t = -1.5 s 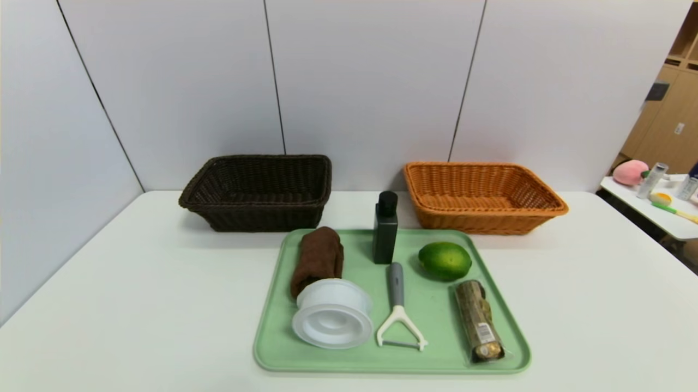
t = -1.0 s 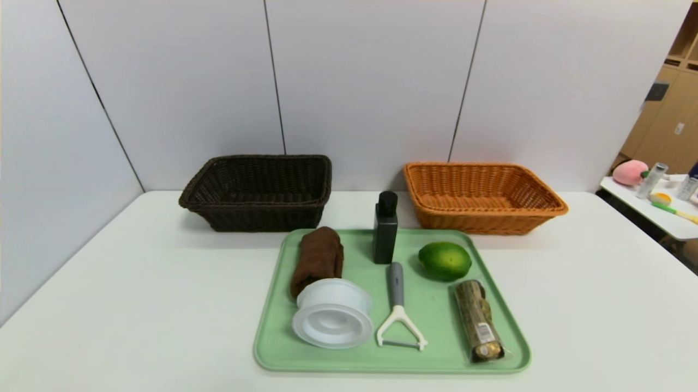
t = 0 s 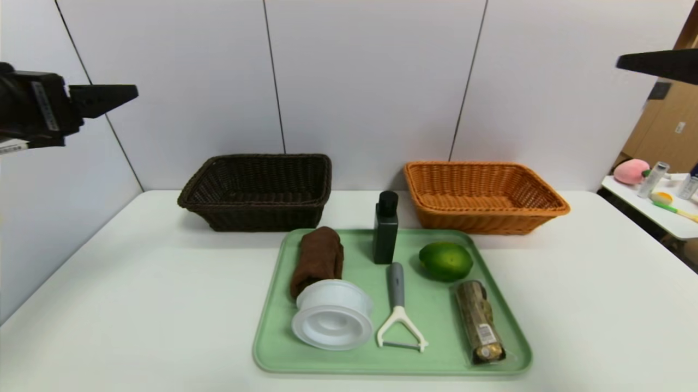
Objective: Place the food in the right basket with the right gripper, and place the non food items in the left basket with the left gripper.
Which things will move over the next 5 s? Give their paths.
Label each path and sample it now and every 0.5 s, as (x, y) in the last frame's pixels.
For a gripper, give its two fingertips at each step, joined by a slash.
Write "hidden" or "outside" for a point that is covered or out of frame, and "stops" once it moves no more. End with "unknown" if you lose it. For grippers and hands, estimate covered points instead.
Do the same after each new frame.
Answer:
wrapped pack of chocolates: (479, 321) (479, 321) (479, 321) (479, 321) (479, 321) (479, 321) (479, 321) (480, 322) (491, 324) (499, 306) (541, 157)
left gripper: (138, 93)/(135, 87) (156, 110)/(153, 105) (174, 128)/(170, 123) (186, 143)/(183, 139) (190, 153)/(187, 149) (195, 166)/(192, 162) (194, 168)/(191, 164) (192, 160)/(189, 156) (190, 157)/(187, 152) (186, 149)/(179, 143) (181, 139)/(113, 112)
right gripper: (615, 65)/(619, 58) (568, 142)/(570, 134) (520, 218)/(521, 211) (487, 283)/(485, 277) (467, 305)/(466, 299) (450, 314)/(450, 308) (441, 317)/(441, 310) (448, 320)/(459, 301) (467, 317)/(477, 307) (475, 295)/(487, 287) (515, 150)/(530, 147)

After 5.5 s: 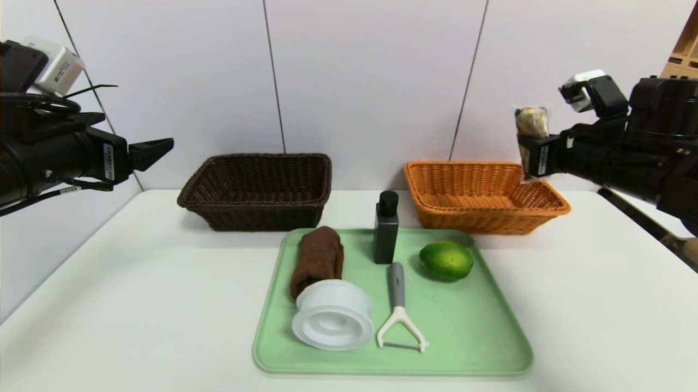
wrapped pack of chocolates: (534, 145) (525, 159) (510, 177) (504, 182) (503, 183) (503, 183) (503, 183) hidden hidden (503, 183) hidden
left gripper: (174, 142)/(106, 115) (174, 142)/(106, 115) (173, 142)/(105, 117) (174, 143)/(106, 118) (172, 146)/(104, 122) (168, 147)/(98, 125) (162, 143)/(90, 119) (159, 152)/(86, 127) (162, 151)/(89, 127) (164, 150)/(92, 127) (165, 146)/(94, 124)
right gripper: (518, 140)/(534, 138) (511, 156)/(527, 154) (498, 171)/(516, 168) (491, 166)/(515, 163) (475, 168)/(503, 156) (453, 188)/(481, 157) (480, 260)/(487, 204) (461, 274)/(464, 221) (451, 273)/(456, 225) (442, 272)/(450, 228) (437, 275)/(446, 233)

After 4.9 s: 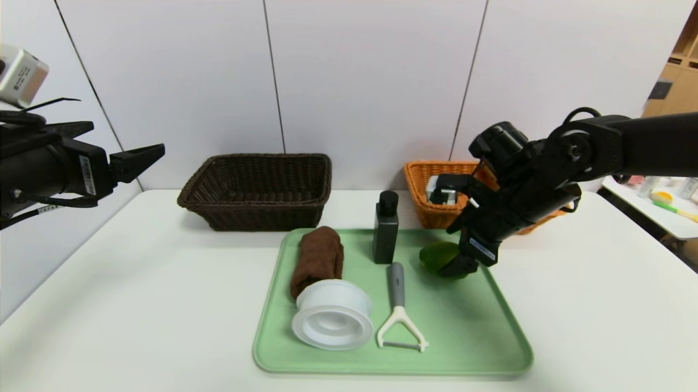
green lime: (445, 260) (445, 260) (445, 260) (444, 259) (444, 248) (459, 194) (476, 148) (470, 154) (458, 176) (455, 187) (452, 191)
right gripper: (438, 273)/(447, 231) (434, 280)/(444, 238) (432, 286)/(444, 242) (433, 281)/(444, 241) (433, 271)/(447, 231) (440, 220)/(469, 178) (453, 163)/(490, 138) (450, 162)/(484, 149) (442, 184)/(473, 171) (440, 195)/(469, 182) (438, 191)/(471, 178)

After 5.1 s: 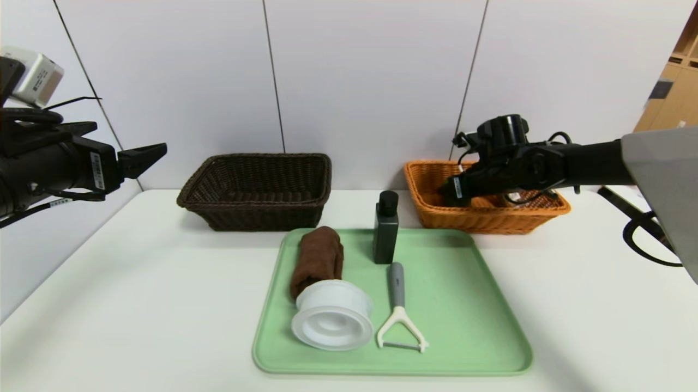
left gripper: (168, 146)/(97, 125) (167, 146)/(96, 124) (164, 146)/(94, 125) (170, 172)/(101, 151) (165, 184)/(96, 163) (160, 188)/(90, 164) stops
right gripper: (437, 191)/(471, 177) (437, 183)/(472, 169) (458, 157)/(489, 146) (447, 161)/(472, 150) (404, 212)/(422, 195) (393, 262)/(409, 243) (381, 286)/(396, 266) (369, 293)/(387, 273) (365, 292)/(385, 273) (368, 295)/(389, 276) (374, 301)/(397, 282)

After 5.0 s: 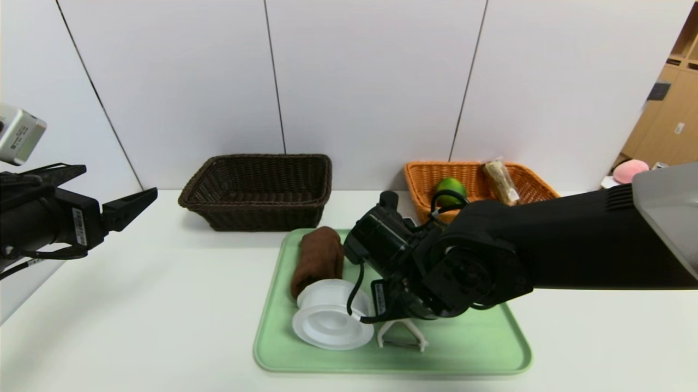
grey and white peeler: (400, 308) (410, 306) (426, 301) (455, 267) (454, 191) (378, 99) (301, 97) (279, 139) (280, 168) (285, 183) hidden
left gripper: (157, 191)/(86, 168) (156, 188)/(84, 166) (156, 188)/(84, 166) (157, 189)/(85, 167) (156, 189)/(83, 167) (155, 189)/(82, 167) (154, 189)/(82, 167) (152, 186)/(80, 165) (150, 184)/(77, 163) stops
right gripper: (374, 301)/(397, 282) (395, 300)/(405, 294) (416, 292)/(425, 286) (439, 257)/(452, 253) (440, 188)/(454, 186) (364, 102)/(380, 99) (290, 100)/(307, 97) (271, 141)/(285, 138) (272, 168)/(286, 164) (266, 168)/(299, 162) (264, 160)/(308, 154)

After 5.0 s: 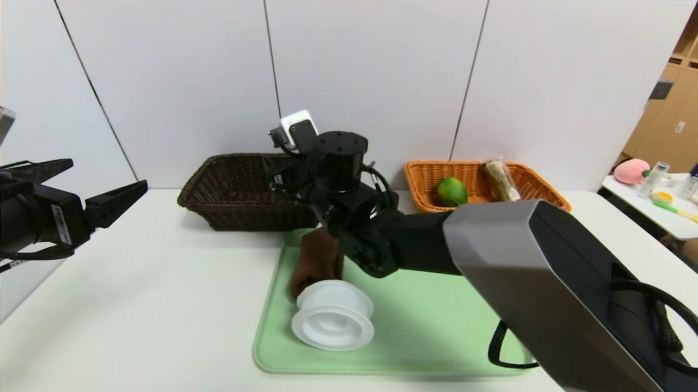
black bottle: (385, 228) (385, 228) (385, 228) (385, 228) (385, 228) (385, 228) (385, 228) (385, 228) (385, 228) (380, 203) (373, 172)
left gripper: (147, 183)/(73, 162) (147, 190)/(73, 169) (146, 196)/(73, 176) (147, 215)/(75, 195) (144, 221)/(70, 200) (138, 227)/(62, 205) (135, 232)/(60, 209) stops
right gripper: (264, 160)/(308, 154) (315, 136)/(367, 125) (365, 112)/(426, 97) (398, 163)/(461, 145) (377, 226)/(436, 207) (365, 238)/(419, 224) (356, 230)/(408, 220) (365, 230)/(404, 222) (372, 228)/(399, 223) (369, 205)/(393, 200) (362, 177)/(388, 172)

